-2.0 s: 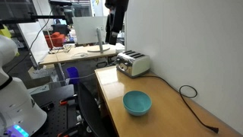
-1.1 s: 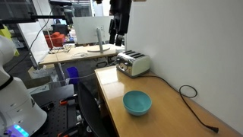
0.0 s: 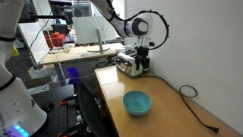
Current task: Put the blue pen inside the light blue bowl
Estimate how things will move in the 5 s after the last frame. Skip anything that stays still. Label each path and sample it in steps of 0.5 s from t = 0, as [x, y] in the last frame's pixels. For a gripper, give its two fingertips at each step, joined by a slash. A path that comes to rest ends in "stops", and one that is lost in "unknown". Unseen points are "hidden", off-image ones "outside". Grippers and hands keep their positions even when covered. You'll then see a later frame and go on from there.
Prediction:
gripper: [144, 74]/[138, 70] [144, 85]/[138, 80] [145, 86]/[139, 82] [145, 86]/[139, 82] [146, 92]/[140, 87] [149, 96]/[143, 89] [150, 96]/[144, 89] [151, 95]/[145, 88] [152, 93]/[146, 87] [151, 94]/[145, 88] [149, 97]/[144, 90]

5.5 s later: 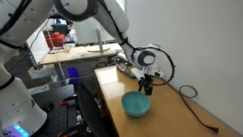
blue and white pen: hidden hidden hidden hidden hidden hidden hidden [136, 94] [139, 96] [142, 97] [145, 99]
gripper: [145, 99]/[140, 92] [141, 97]/[139, 93] [139, 96]/[139, 96] [141, 97]/[139, 94] [143, 100]/[137, 93] [142, 98]/[138, 94] [142, 97]/[141, 97] [143, 96]/[142, 95] [144, 87]/[143, 86] [146, 88]/[145, 87] [154, 94]/[152, 93]

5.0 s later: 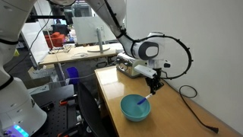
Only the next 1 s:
blue and white pen: [145, 99] [142, 104] [139, 108]
gripper: [154, 94]/[152, 93] [149, 95]/[148, 94] [146, 95]/[140, 91]

